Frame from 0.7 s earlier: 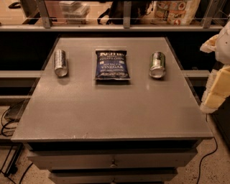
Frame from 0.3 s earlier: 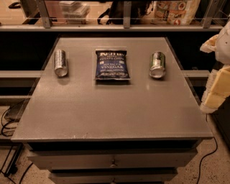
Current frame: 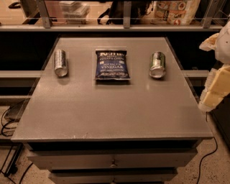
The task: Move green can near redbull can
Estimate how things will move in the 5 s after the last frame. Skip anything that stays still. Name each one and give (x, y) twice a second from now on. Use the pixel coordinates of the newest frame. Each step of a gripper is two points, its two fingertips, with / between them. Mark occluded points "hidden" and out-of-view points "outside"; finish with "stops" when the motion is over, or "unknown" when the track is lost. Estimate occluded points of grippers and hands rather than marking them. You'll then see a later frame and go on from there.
green can: (157, 65) (157, 65) (157, 65) (157, 65) (157, 65) (157, 65) (157, 65) (157, 65) (157, 65) (155, 63) (152, 56)
robot gripper: (203, 107)/(201, 47) (187, 94)/(188, 42) (178, 89)/(183, 40) (172, 86)/(181, 39) (162, 80)/(175, 40) (154, 79)/(166, 44) (150, 78)/(162, 45) (149, 77)/(160, 47) (149, 78)/(158, 51) (148, 75)/(156, 51) (145, 69)/(152, 43)

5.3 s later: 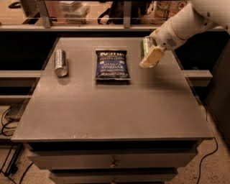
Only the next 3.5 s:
green can: (149, 52) (141, 51) (133, 50) (121, 49) (104, 50) (90, 53) (83, 61) (76, 69)
robot gripper: (143, 65)/(149, 37) (135, 64)/(141, 36) (128, 63)/(133, 34) (116, 63)/(122, 33) (98, 62)/(106, 34) (83, 64)/(93, 37) (73, 69)/(86, 43) (63, 75)/(79, 49)

